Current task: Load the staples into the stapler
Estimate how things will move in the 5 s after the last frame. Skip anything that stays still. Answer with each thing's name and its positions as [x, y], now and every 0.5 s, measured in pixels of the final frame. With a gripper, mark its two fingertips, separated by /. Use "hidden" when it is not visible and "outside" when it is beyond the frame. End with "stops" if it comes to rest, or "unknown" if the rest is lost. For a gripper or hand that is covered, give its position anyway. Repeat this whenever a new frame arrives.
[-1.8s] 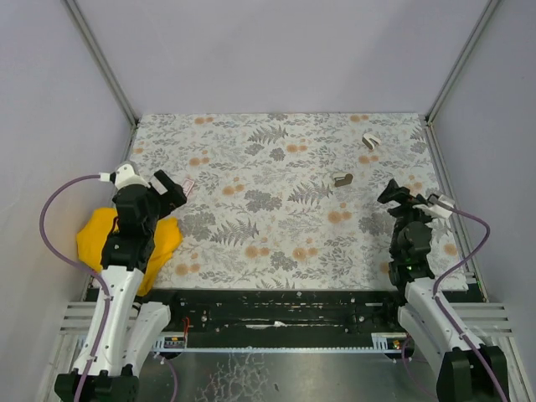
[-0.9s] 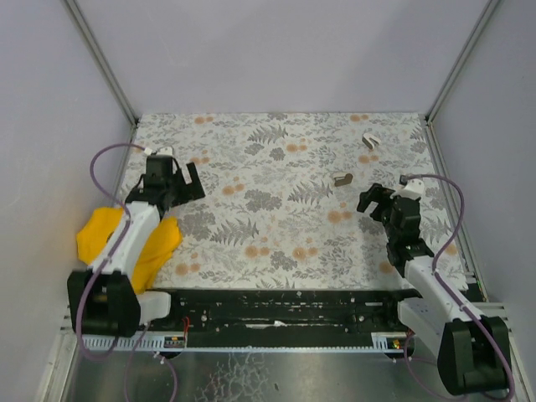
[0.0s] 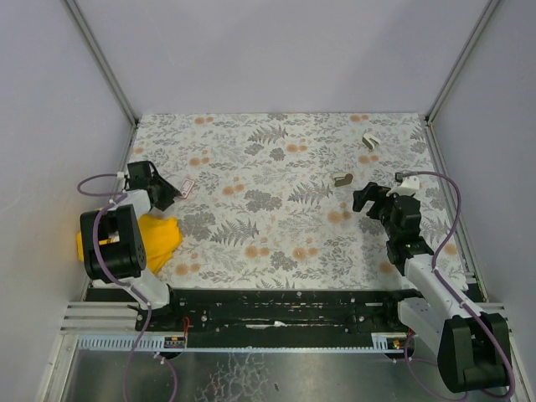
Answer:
red and white staple box: [188, 188] [188, 188] [189, 187] [205, 186] [232, 209] [258, 236] [262, 245] stops
robot's left gripper: [172, 198]/[177, 191] [174, 197]/[179, 190] [176, 192]/[178, 189] [189, 187]/[190, 187] [241, 204]/[241, 204] [248, 232]/[248, 232] [252, 243]/[252, 243] stops
robot's right gripper: [355, 192]/[380, 197] [352, 193]/[377, 197] [349, 194]/[374, 197] [347, 194]/[372, 196] [341, 192]/[363, 193] [308, 223]/[317, 226] [290, 244]/[294, 246] [280, 248]/[283, 250] [279, 247]/[281, 248] [277, 245]/[279, 247] [276, 243]/[279, 246]

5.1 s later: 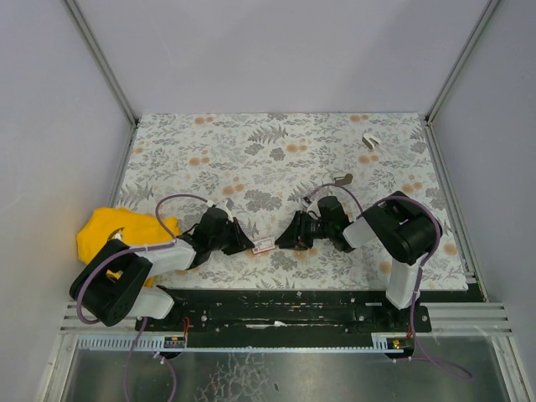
red and white staple box: [264, 245] [264, 245] [264, 246] [264, 247] [265, 248] [274, 250] [278, 251] hidden hidden hidden hidden
robot's left gripper: [254, 245]/[254, 245] [254, 245]/[254, 245] [254, 245]/[254, 245] [254, 245]/[254, 245] [241, 228]/[258, 228] [261, 239]/[276, 250] [273, 246]/[285, 260] [279, 248]/[286, 256] [282, 247]/[288, 254] stops
robot's right gripper: [276, 243]/[279, 246] [276, 242]/[279, 245] [276, 244]/[278, 246] [275, 246]/[275, 246] [277, 248]/[277, 248] [286, 249]/[286, 249] [288, 251]/[288, 251] [293, 248]/[293, 248] [298, 244]/[298, 244] [305, 239]/[305, 239] [310, 236]/[310, 236]

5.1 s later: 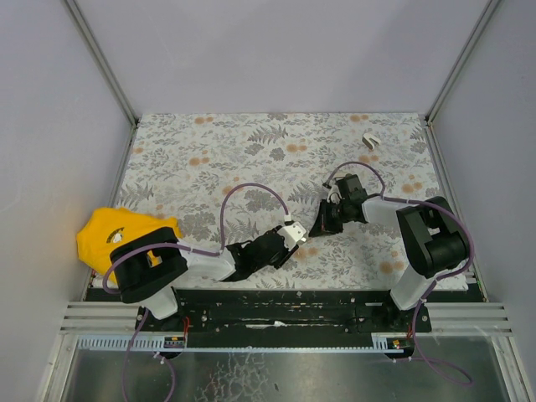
white mini stapler: [370, 141] [370, 141] [370, 141] [370, 141] [370, 141] hidden [370, 141] [370, 141] hidden hidden [317, 169]
robot's left gripper: [283, 245]/[289, 251] [282, 244]/[289, 252] [279, 239]/[293, 254] [270, 218]/[295, 236] [201, 175]/[231, 173] [184, 190]/[215, 185] [178, 191]/[208, 185] [178, 193]/[207, 185] [176, 193]/[205, 185] [175, 192]/[204, 184] [210, 195]/[232, 188]
robot's right gripper: [310, 235]/[310, 235] [312, 235]/[312, 235] [311, 232]/[316, 234] [318, 212]/[336, 215] [330, 190]/[352, 193] [343, 157]/[368, 162] [361, 138]/[377, 143] [365, 141]/[373, 143] [368, 143]/[370, 144] [366, 155]/[368, 155] [329, 171]/[330, 171]

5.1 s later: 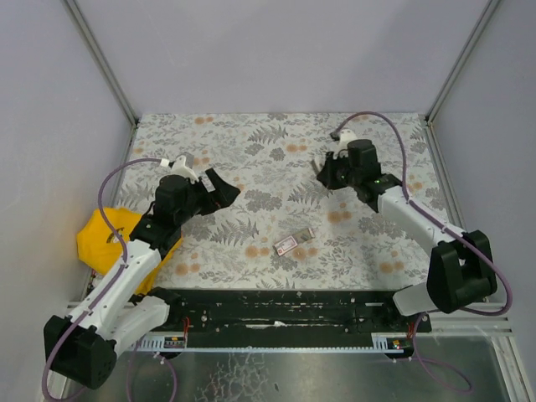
white mini stapler: [317, 169] [279, 203] [273, 218] [273, 221] [265, 216] [253, 208] [251, 206] [251, 208] [257, 212] [271, 226] hidden
robot's left gripper: [218, 196]/[239, 189] [252, 201]/[266, 194] [263, 210]/[274, 204] [268, 213]/[272, 211] [263, 219]/[265, 216] [246, 205]/[246, 206] [243, 203]/[244, 205] [244, 204]/[244, 206] [237, 192]/[247, 200] [247, 197]/[267, 201] [261, 218]/[284, 223]
robot's right gripper: [319, 177]/[321, 176] [282, 214]/[282, 213] [280, 225]/[280, 223] [280, 228]/[281, 226] [277, 227]/[292, 208] [265, 219]/[276, 209] [256, 216]/[260, 211] [253, 217]/[255, 214] [260, 219]/[263, 214] [275, 234]/[279, 227] [273, 235]/[278, 228]

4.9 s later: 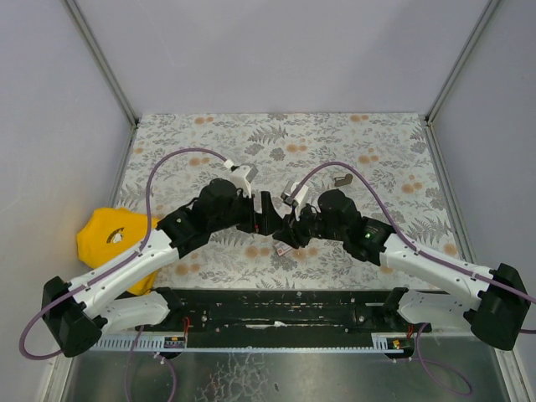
white mini stapler: hidden hidden [274, 229] [270, 228] [272, 231] [262, 217] [258, 214] [260, 215] [263, 219] stops
robot's left gripper: [261, 216]/[284, 222] [254, 214]/[277, 217] [241, 219]/[265, 219] [225, 228]/[251, 227] [242, 215]/[263, 228] [221, 205]/[248, 207] [220, 218]/[245, 217] [220, 223]/[246, 221] [219, 224]/[245, 221] [220, 208]/[249, 210] [199, 182]/[227, 180]
robot's right gripper: [273, 235]/[278, 227] [275, 235]/[279, 227] [277, 236]/[281, 228] [279, 234]/[283, 226] [276, 240]/[279, 232] [264, 219]/[270, 213] [264, 224]/[270, 218] [263, 224]/[269, 218] [263, 230]/[280, 216] [303, 202]/[325, 196] [336, 188]/[357, 193]

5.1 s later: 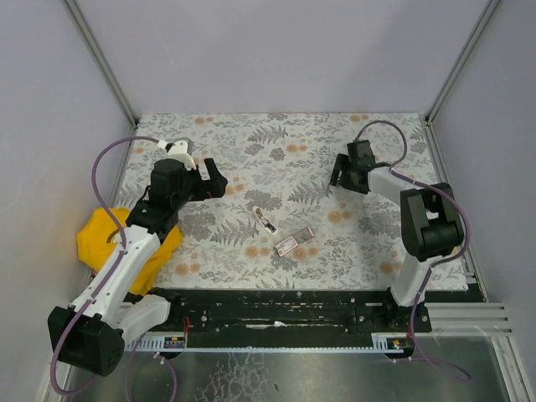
brown mini stapler: [343, 179] [343, 179] hidden [337, 184] [313, 201] [300, 213] [299, 212] [299, 208] [293, 214] [286, 208] [277, 201]
robot's left gripper: [198, 181]/[226, 179] [195, 181]/[222, 178] [196, 182]/[223, 179] [220, 188]/[245, 190] [276, 213]/[299, 226] [276, 211]/[299, 222] [275, 207]/[296, 217] [271, 201]/[292, 210] [248, 190]/[271, 195] [224, 179]/[250, 179] [214, 184]/[240, 183]
robot's right gripper: [333, 183]/[354, 188] [333, 178]/[345, 182] [343, 183]/[345, 184] [337, 185]/[338, 186] [306, 220]/[308, 220] [298, 223]/[299, 223] [298, 224]/[300, 224] [299, 219]/[300, 219] [305, 231]/[306, 231] [291, 224]/[292, 224] [282, 215]/[283, 215]

